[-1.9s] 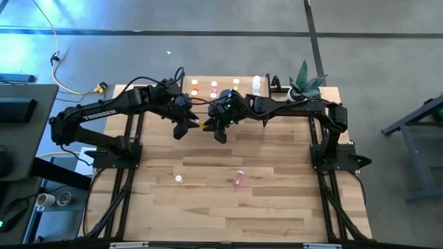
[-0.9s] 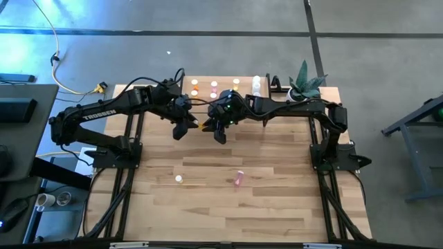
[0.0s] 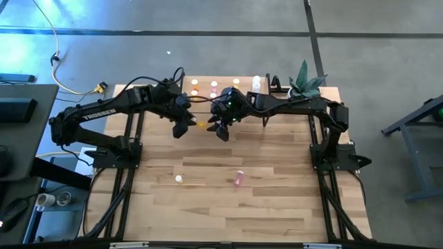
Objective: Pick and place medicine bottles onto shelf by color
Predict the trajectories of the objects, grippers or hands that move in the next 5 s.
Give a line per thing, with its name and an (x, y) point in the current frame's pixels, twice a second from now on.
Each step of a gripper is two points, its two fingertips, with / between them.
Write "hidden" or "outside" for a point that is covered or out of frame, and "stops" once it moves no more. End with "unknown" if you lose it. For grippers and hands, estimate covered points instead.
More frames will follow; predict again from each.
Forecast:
orange medicine bottle with white cap: (200, 124) (192, 108) (186, 96) (191, 98) (194, 101) (194, 103) stops
robot's left gripper: (196, 119)/(196, 124) (181, 100)/(183, 105) (183, 93)/(186, 97) (190, 101)/(191, 105) (191, 102)/(192, 106) (192, 102)/(193, 106) (191, 101)/(192, 106) (191, 101)/(193, 106) (191, 100)/(193, 106) (191, 99)/(192, 105) (182, 93)/(184, 100)
robot's right gripper: (207, 129)/(208, 122) (210, 119)/(211, 112) (212, 116)/(213, 109) stops

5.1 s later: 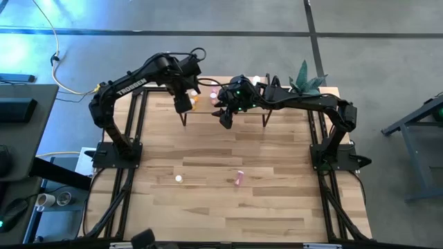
robot's left gripper: (181, 93)/(183, 100) (183, 96)/(185, 102) (185, 97)/(187, 103) (184, 96)/(187, 102) (175, 92)/(178, 98) (180, 103)/(182, 109) (180, 126)/(181, 132) (177, 142)/(176, 149) (175, 149)/(173, 156) stops
robot's right gripper: (212, 114)/(214, 107) (212, 114)/(214, 107) (212, 114)/(214, 107) (212, 114)/(214, 107) (218, 111)/(221, 104) (227, 126)/(231, 121) (235, 148)/(241, 144) (233, 171)/(241, 170) (234, 178)/(242, 177) (235, 179)/(243, 179) (236, 180)/(239, 179)

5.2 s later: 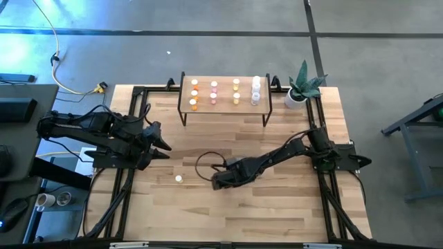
pink medicine bottle with white cap: hidden hidden (182, 173) (183, 165) (183, 167) (183, 168) (183, 167) (183, 167) (183, 167) (183, 161) (184, 142)
robot's left gripper: (171, 151)/(170, 158) (169, 157)/(165, 167) (171, 158)/(167, 168) (176, 160)/(172, 170) (183, 162)/(180, 172) (184, 165)/(180, 174) (184, 165)/(180, 174) (183, 167)/(181, 171) (183, 167)/(181, 172) (183, 161)/(181, 166) (182, 143)/(181, 148)
robot's right gripper: (227, 182)/(230, 182) (196, 185)/(199, 184) (180, 178)/(181, 175) (182, 170)/(184, 167) (183, 172)/(184, 169) (185, 172)/(186, 169) (183, 172)/(184, 169) (183, 171)/(184, 168) (183, 172)/(184, 167) (184, 165)/(187, 159) (195, 144)/(199, 137)

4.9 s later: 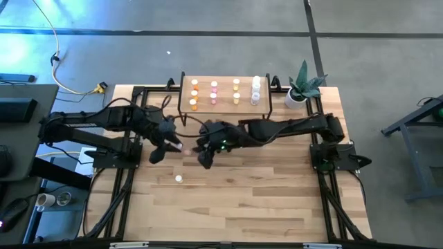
pink medicine bottle with white cap: (183, 149) (187, 116) (196, 99) (210, 100) (213, 103) stops
robot's left gripper: (182, 148)/(181, 153) (187, 115)/(187, 120) (196, 95)/(197, 100) (207, 103)/(208, 107) (209, 104)/(210, 108) stops
robot's right gripper: (192, 150)/(195, 143) (213, 115)/(217, 108) (234, 94)/(239, 89) (238, 87)/(244, 82) (241, 84)/(247, 79) stops

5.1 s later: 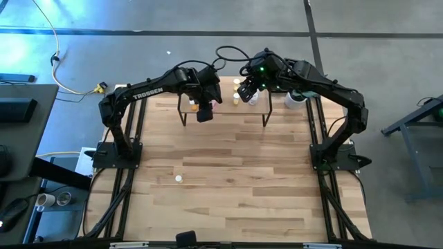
robot's left gripper: (211, 103)/(211, 109) (211, 103)/(212, 108) (212, 101)/(213, 106) (213, 101)/(214, 107) (213, 102)/(214, 107) (212, 100)/(214, 108) (211, 101)/(213, 109) (209, 100)/(210, 109) (194, 99)/(196, 108) (188, 118)/(190, 127) (183, 143)/(184, 151)

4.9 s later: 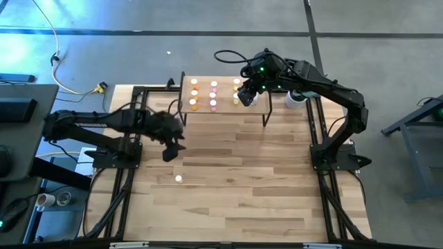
yellow medicine bottle with white cap: (179, 179) (179, 179) (179, 179) (179, 179) (179, 179) (179, 179) (179, 179) (183, 177) (193, 171) (204, 166) (213, 155)
robot's left gripper: (185, 139)/(186, 147) (175, 158)/(174, 166) (170, 170)/(169, 179) (172, 172)/(172, 181) (175, 174)/(176, 183) (179, 175)/(180, 184) (182, 176)/(183, 185) (182, 179)/(182, 183) (188, 181)/(188, 185) (205, 170)/(204, 175) (216, 152)/(216, 157)
robot's right gripper: (238, 89)/(243, 84) (238, 90)/(243, 85) (235, 96)/(240, 91) (233, 101)/(238, 95) (233, 101)/(237, 96) (232, 101)/(237, 95) (232, 101)/(237, 95) (232, 101)/(237, 95) (227, 110)/(230, 104) (226, 120)/(228, 113) (226, 121)/(228, 113)

